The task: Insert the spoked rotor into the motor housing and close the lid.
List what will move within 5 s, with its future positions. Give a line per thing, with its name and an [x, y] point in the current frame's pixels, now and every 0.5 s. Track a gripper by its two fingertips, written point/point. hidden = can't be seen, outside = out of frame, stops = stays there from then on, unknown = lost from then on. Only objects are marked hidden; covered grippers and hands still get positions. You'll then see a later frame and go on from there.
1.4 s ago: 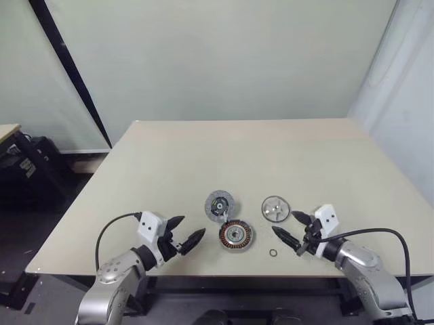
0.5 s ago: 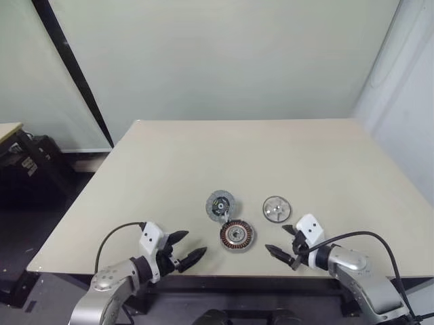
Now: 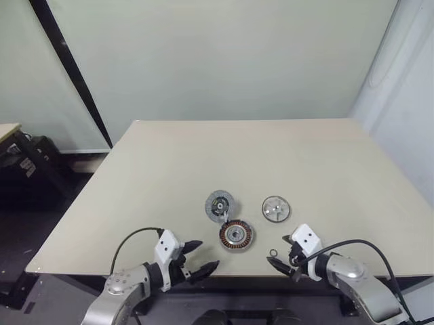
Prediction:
small dark ring washer: [273, 253] [273, 250] [272, 247] [269, 236] [252, 234] [235, 232] stops
left gripper: [203, 242]/[220, 261] [204, 242]/[221, 262] [206, 242]/[222, 263] [204, 238]/[220, 259] [201, 234]/[217, 255] [198, 230]/[214, 250] stops
right gripper: [267, 257]/[282, 237] [267, 254]/[279, 239] [268, 250]/[276, 240] [266, 240]/[271, 234] [250, 237]/[255, 232] [233, 235]/[238, 230] [233, 235]/[237, 230] [233, 236]/[237, 231] [233, 236]/[237, 231] [233, 236]/[237, 231] [227, 244]/[239, 227]

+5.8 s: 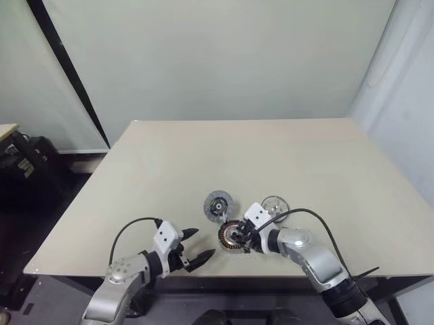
silver spoked rotor: [275, 209] [275, 209] [275, 209] [275, 209] [275, 209] [275, 209] [275, 209] [274, 209] [272, 208] [265, 201] [250, 199]
right gripper: [231, 237]/[238, 229] [234, 236]/[236, 233] [235, 238]/[237, 234] [232, 237]/[235, 232] [236, 229]/[242, 222] [248, 210]/[261, 203] [263, 195]/[281, 198] [269, 198]/[281, 210] [269, 202]/[275, 210] [266, 201]/[268, 205] [251, 199]/[254, 202]

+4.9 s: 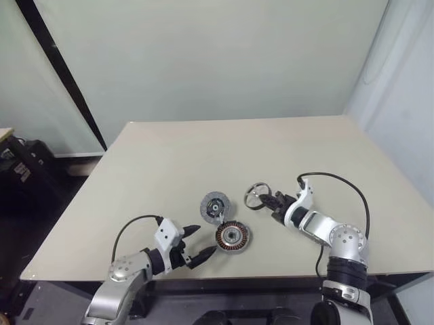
silver spoked rotor: [258, 196] [243, 211] [233, 227] [228, 233] [231, 234] [233, 236] stops
left gripper: [201, 226]/[217, 246] [200, 227]/[216, 247] [198, 229]/[215, 248] [197, 229]/[215, 248] [198, 229]/[215, 248] [199, 228]/[216, 247] [199, 227]/[216, 246] [198, 228]/[214, 245] [195, 228]/[205, 239] [192, 228]/[196, 232] [190, 232]/[192, 233]
right gripper: [259, 196]/[262, 200] [243, 212]/[246, 215] [233, 227]/[236, 230] [227, 232]/[231, 236] [225, 228]/[237, 235] [229, 225]/[247, 235] [230, 235]/[239, 237] [233, 242]/[237, 236] [241, 248]/[243, 230] [248, 254]/[250, 223] [253, 262]/[250, 228]

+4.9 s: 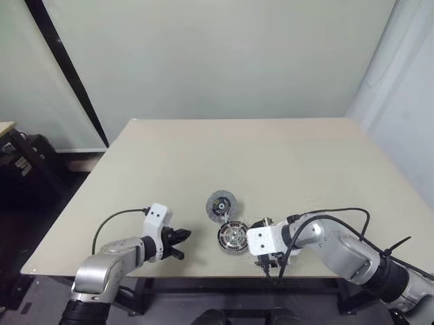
silver spoked rotor: [233, 236] [233, 236] [232, 235] [227, 230] [224, 225] [221, 227] [218, 229] [217, 228] [218, 228] [222, 222] [220, 223]
motor housing with copper coils: [234, 238] [234, 238] [233, 237] [228, 232] [225, 228] [222, 230] [220, 231] [219, 230] [218, 230] [223, 225] [221, 226]
round gray motor lid: [221, 207] [221, 207] [223, 207] [235, 207] [248, 207] [241, 204] [235, 202] [234, 202] [234, 202] [253, 213] [250, 211]
right gripper: [254, 261]/[251, 227] [247, 263]/[245, 231] [241, 258]/[250, 230] [227, 248]/[238, 223] [214, 238]/[229, 216] [213, 247]/[228, 217] [216, 252]/[229, 218] [223, 250]/[229, 217] [224, 249]/[230, 217] [222, 237]/[225, 231] [220, 240]/[223, 234]

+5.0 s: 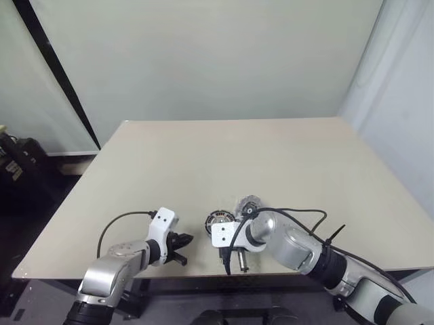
motor housing with copper coils: [221, 226] [221, 226] [221, 226] [220, 226] [217, 226] [214, 227] [212, 227] stops
round gray motor lid: [250, 211] [250, 211] [249, 211] [248, 211] [225, 218] [213, 221] [210, 223] stops
left gripper: [192, 236]/[194, 237] [187, 235]/[189, 236] [180, 232]/[181, 234] [183, 230]/[184, 231] [184, 230]/[186, 231] [184, 231]/[186, 232] [185, 231]/[186, 232] [181, 236]/[182, 237] [179, 235]/[180, 237] [177, 234]/[179, 235] [179, 231]/[181, 233]
right gripper: [220, 240]/[223, 234] [221, 234]/[224, 228] [238, 215]/[241, 210] [256, 208]/[258, 203] [233, 219]/[238, 207] [216, 225]/[225, 207] [213, 218]/[224, 200] [205, 227]/[215, 206] [204, 229]/[214, 209] stops

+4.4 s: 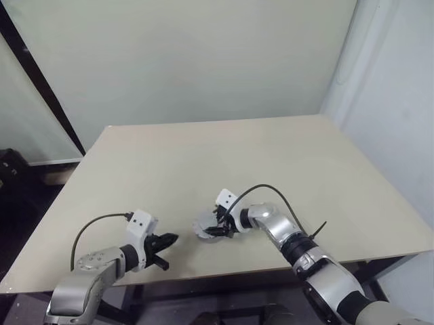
left gripper: [177, 234]/[179, 236] [178, 232]/[180, 233] [180, 229]/[182, 231] [192, 228]/[194, 230] [200, 228]/[202, 230] [201, 228]/[203, 230] [201, 228]/[203, 230] [201, 228]/[203, 230] [200, 228]/[202, 229] [197, 228]/[199, 229] [173, 220]/[187, 222]
right gripper: [203, 230]/[213, 211] [203, 230]/[213, 212] [203, 231]/[213, 212] [204, 231]/[214, 213] [206, 233]/[216, 213] [208, 229]/[221, 214] [217, 219]/[232, 220] [217, 218]/[231, 227] [216, 220]/[225, 229] [217, 218]/[223, 225] [214, 218]/[218, 225]

